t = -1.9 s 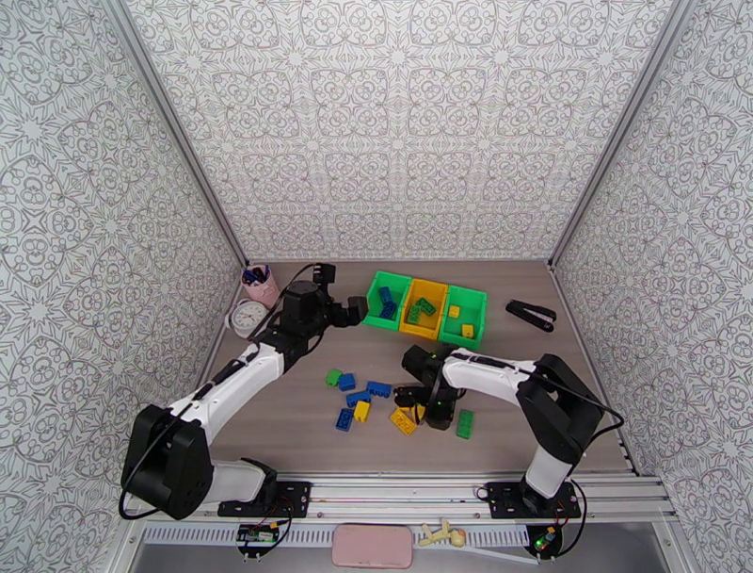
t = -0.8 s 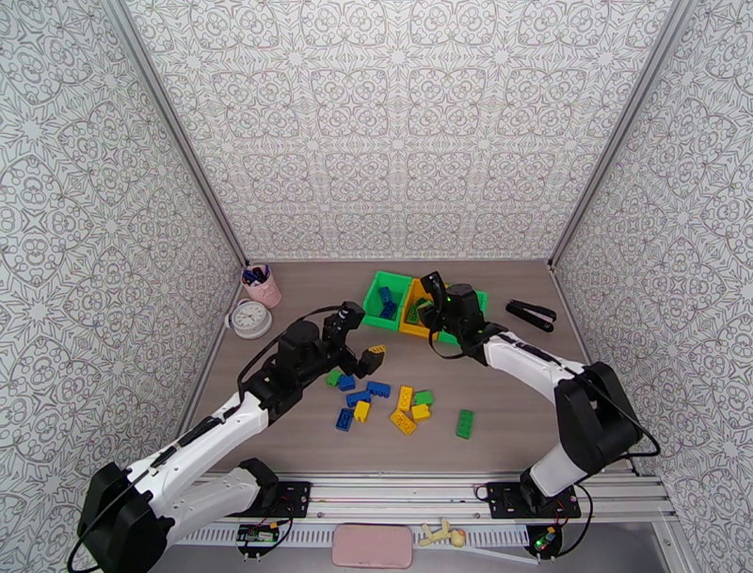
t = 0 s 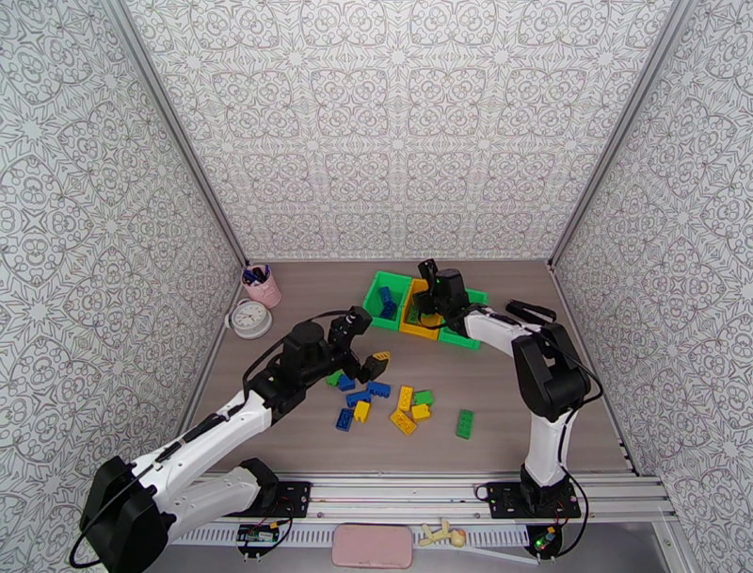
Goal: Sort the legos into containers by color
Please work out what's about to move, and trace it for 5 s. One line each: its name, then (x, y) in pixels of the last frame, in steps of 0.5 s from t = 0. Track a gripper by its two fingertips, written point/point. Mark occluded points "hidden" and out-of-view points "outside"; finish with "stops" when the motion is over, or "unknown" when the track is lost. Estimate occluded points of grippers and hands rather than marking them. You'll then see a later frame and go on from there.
small blue lego brick: (346, 382) (346, 382) (346, 382) hidden hidden hidden hidden hidden hidden hidden (395, 295)
left gripper: (387, 355)/(365, 335) (373, 351)/(358, 348) (353, 364)/(339, 360) (354, 377)/(339, 371) (354, 383)/(339, 378) (353, 377)/(340, 373) (362, 352)/(349, 348) (382, 306)/(370, 303) (395, 290)/(384, 287) (400, 285)/(386, 282) (379, 278)/(364, 276)
right gripper: (415, 304)/(429, 297) (413, 298)/(428, 289) (402, 323)/(420, 305) (405, 326)/(423, 308) (407, 328)/(424, 311) (406, 328)/(424, 310) (409, 328)/(426, 311) (412, 333)/(430, 315) (416, 332)/(433, 314) (416, 335)/(433, 317) (403, 368)/(418, 348)

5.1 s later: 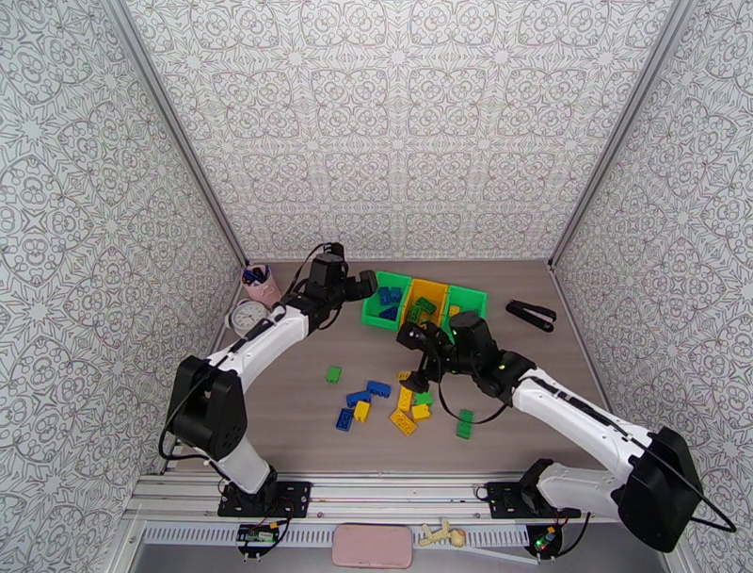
small yellow lego brick: (361, 411) (361, 411) (361, 411) (361, 411) (360, 408) (380, 373) hidden hidden hidden (469, 317) (469, 317)
left gripper: (373, 277)/(359, 275) (362, 279)/(348, 278) (359, 282)/(345, 281) (356, 283)/(342, 282) (354, 283)/(340, 282) (351, 294)/(337, 293) (365, 319)/(351, 316) (392, 353)/(377, 348) (407, 381)/(392, 374) (415, 406)/(398, 396) (414, 426)/(397, 411)
right gripper: (400, 376)/(414, 355) (373, 434)/(381, 406) (371, 433)/(374, 403) (361, 421)/(364, 402) (358, 416)/(364, 401) (376, 381)/(385, 368) (407, 349)/(417, 340) (445, 320)/(457, 315) (452, 312)/(466, 309) (451, 305)/(466, 302) (453, 305)/(468, 303)

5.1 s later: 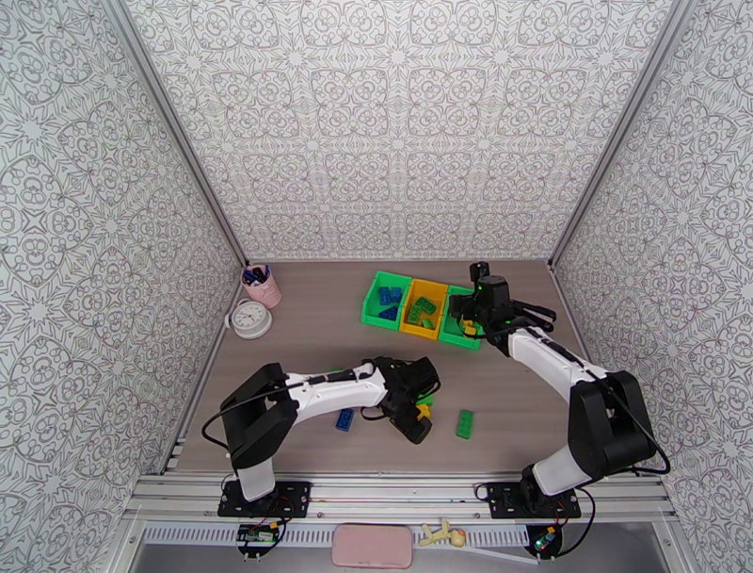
long yellow lego brick: hidden hidden hidden hidden (434, 321) (459, 313) (467, 311) hidden (458, 328) stops
left gripper: (413, 429)/(397, 414) (409, 428)/(395, 414) (407, 426)/(398, 416) (415, 403)/(406, 394) (440, 327)/(431, 317) (463, 318)/(454, 309) (472, 317)/(461, 306) (464, 332)/(449, 316) (443, 366)/(426, 344) (417, 395)/(403, 371) (410, 413)/(401, 386)
right gripper: (453, 305)/(468, 303) (453, 307)/(468, 304) (452, 308)/(467, 305) (456, 310)/(472, 308) (468, 317)/(482, 316) (479, 324)/(493, 324) (484, 326)/(498, 327) (484, 338)/(497, 337) (481, 367)/(494, 362) (459, 402)/(477, 399) (453, 418)/(475, 420)

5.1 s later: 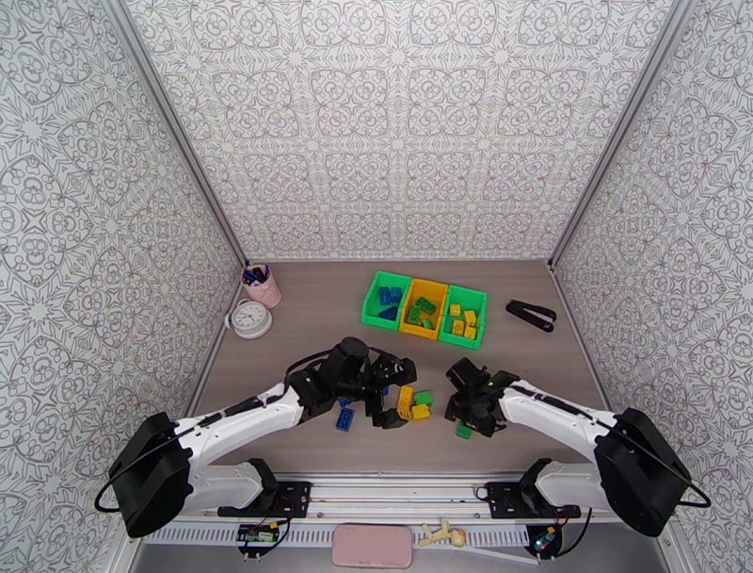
long green lego brick: (465, 423) (464, 420) hidden hidden hidden (421, 307) stops
left gripper: (409, 416)/(401, 389) (408, 413)/(399, 386) (405, 399)/(390, 374) (402, 383)/(382, 360) (400, 373)/(377, 353) (396, 372)/(374, 351) (382, 377)/(365, 357) (367, 390)/(354, 374) (358, 401)/(347, 385) (354, 401)/(347, 389) (358, 387)/(351, 375)
right gripper: (453, 420)/(475, 423) (456, 418)/(473, 421) (444, 375)/(459, 377) (429, 326)/(442, 327) (417, 298)/(431, 300) (412, 295)/(430, 296) (411, 297)/(429, 292) (411, 311)/(428, 298) (411, 342)/(429, 320) (414, 361)/(430, 334) (413, 363)/(430, 335)

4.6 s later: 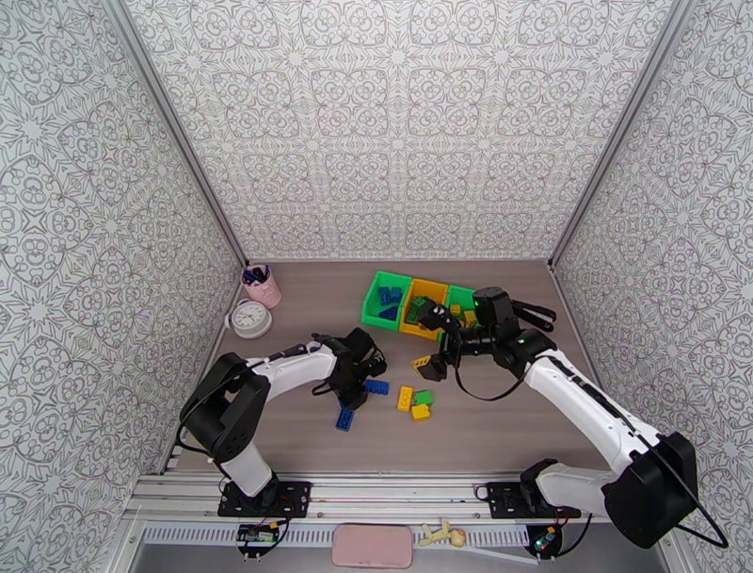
left gripper: (353, 401)/(347, 389) (359, 383)/(352, 371) (375, 347)/(367, 337) (391, 310)/(382, 303) (397, 299)/(385, 293) (392, 306)/(378, 302) (360, 345)/(345, 342) (344, 366)/(329, 363) (340, 374)/(327, 370) (351, 364)/(339, 360) (370, 343)/(358, 339)
right gripper: (415, 364)/(431, 336) (412, 363)/(429, 335) (412, 351)/(430, 326) (412, 338)/(431, 317) (415, 341)/(433, 319) (413, 355)/(429, 330) (394, 381)/(408, 355) (384, 386)/(399, 361) (384, 383)/(400, 357) (392, 378)/(409, 354) (403, 370)/(422, 348)

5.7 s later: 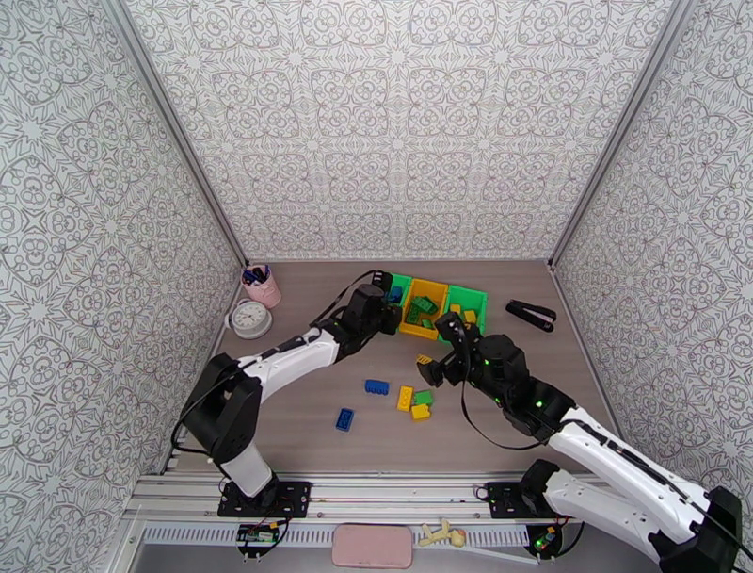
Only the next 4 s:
dark blue lego brick: (345, 420) (345, 420) (345, 420) (345, 420) (345, 420) hidden hidden hidden (360, 353)
left gripper: (398, 314)/(386, 310) (416, 310)/(402, 306) (434, 307)/(419, 302) (406, 328)/(391, 323) (371, 379)/(355, 374) (359, 401)/(344, 396) (353, 415)/(340, 411) (353, 411)/(340, 408) (362, 374)/(349, 370)
right gripper: (418, 358)/(440, 341) (429, 355)/(451, 341) (441, 351)/(461, 342) (435, 353)/(456, 344) (407, 369)/(429, 353) (399, 373)/(421, 355) stops

